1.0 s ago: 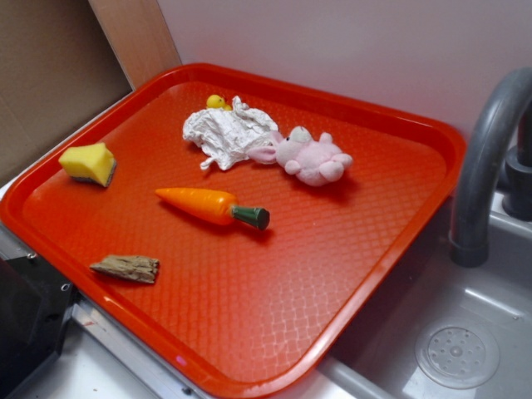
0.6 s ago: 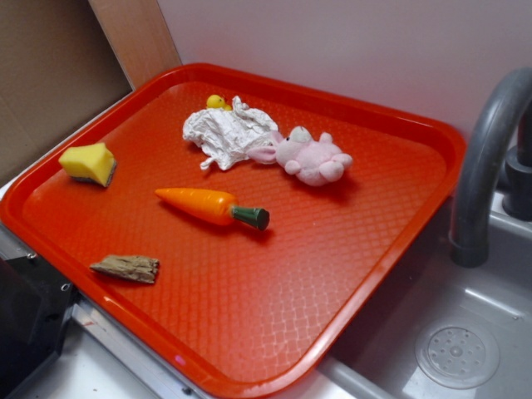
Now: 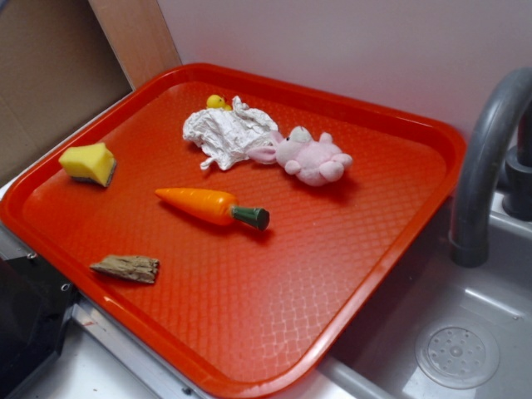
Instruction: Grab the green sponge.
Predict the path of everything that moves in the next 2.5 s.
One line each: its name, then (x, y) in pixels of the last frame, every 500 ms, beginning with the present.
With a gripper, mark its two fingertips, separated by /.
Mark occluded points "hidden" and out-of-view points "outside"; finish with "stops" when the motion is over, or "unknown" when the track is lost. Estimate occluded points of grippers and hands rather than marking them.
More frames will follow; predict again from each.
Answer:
yellow sponge with dark green pad: (89, 165) (89, 165) (89, 165) (88, 164) (89, 157) (92, 126)
robot's right gripper: outside (74, 69)/(60, 114) (94, 116)/(75, 159) (95, 143)/(78, 183) (97, 151)/(89, 181) (92, 121)/(106, 140)

